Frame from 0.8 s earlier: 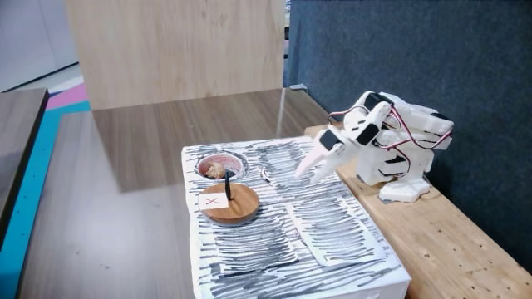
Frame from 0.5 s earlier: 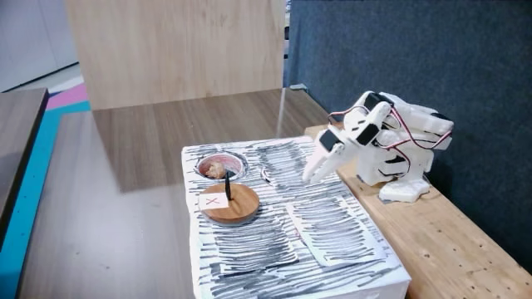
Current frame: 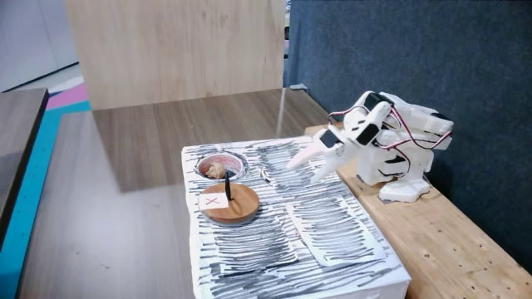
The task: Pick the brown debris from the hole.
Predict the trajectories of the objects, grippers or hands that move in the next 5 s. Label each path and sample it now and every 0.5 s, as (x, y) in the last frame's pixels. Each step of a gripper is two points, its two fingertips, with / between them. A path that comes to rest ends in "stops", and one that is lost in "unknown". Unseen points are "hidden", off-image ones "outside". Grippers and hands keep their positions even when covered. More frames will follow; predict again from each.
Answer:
gripper: (307, 183)/(292, 177) (305, 176)/(288, 166) (296, 122)/(282, 102) (210, 78)/(185, 51) (200, 94)/(183, 83) (219, 131)/(201, 126) (234, 155)/(216, 154) (237, 167)/(219, 168) (231, 172)/(214, 172) (225, 163)/(208, 161) (231, 171)/(214, 171)

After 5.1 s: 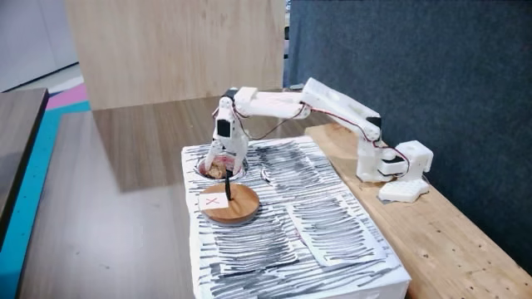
brown crumpled debris: (217, 171) (218, 171) (227, 169) (223, 153) (223, 126) (233, 90) (249, 69) (265, 48) (291, 47) (279, 158) (306, 174)
gripper: (232, 176)/(216, 175) (233, 176)/(216, 176) (233, 176)/(231, 176) (233, 176)/(231, 176) (215, 129)/(213, 128) (235, 90)/(233, 89) (254, 59)/(253, 58) (258, 52)/(257, 51) (288, 52)/(287, 51) (293, 48)/(286, 38) (294, 48)/(286, 36)

